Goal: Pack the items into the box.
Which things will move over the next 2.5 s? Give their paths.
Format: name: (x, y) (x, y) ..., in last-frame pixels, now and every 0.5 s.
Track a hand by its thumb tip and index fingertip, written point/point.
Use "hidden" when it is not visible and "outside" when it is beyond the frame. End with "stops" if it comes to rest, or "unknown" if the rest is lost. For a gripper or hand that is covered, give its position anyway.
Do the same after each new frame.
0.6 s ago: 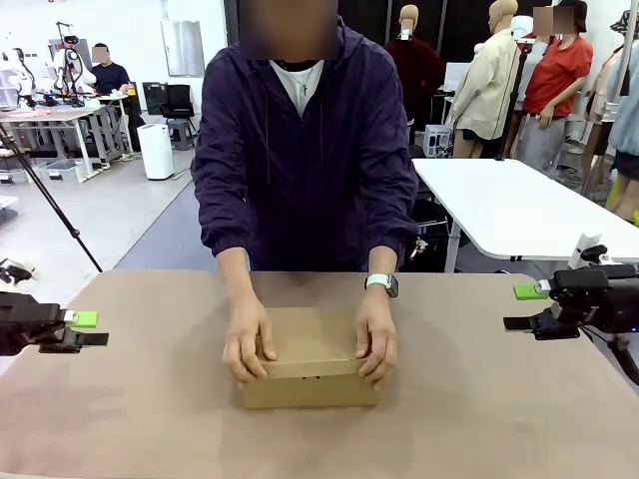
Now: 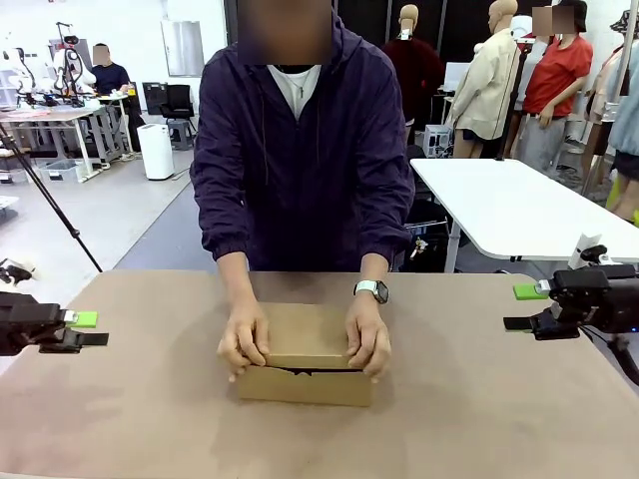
hand on the left: (267, 352)/(264, 363) (263, 362)/(255, 365) (255, 301)/(248, 318) (272, 253)/(264, 260) (250, 284)/(245, 295) (245, 284)/(239, 296)
hand on the right: (349, 353)/(351, 364) (355, 370)/(363, 380) (379, 316)/(394, 348) (350, 254)/(355, 262) (362, 287)/(368, 299) (361, 287)/(367, 299)

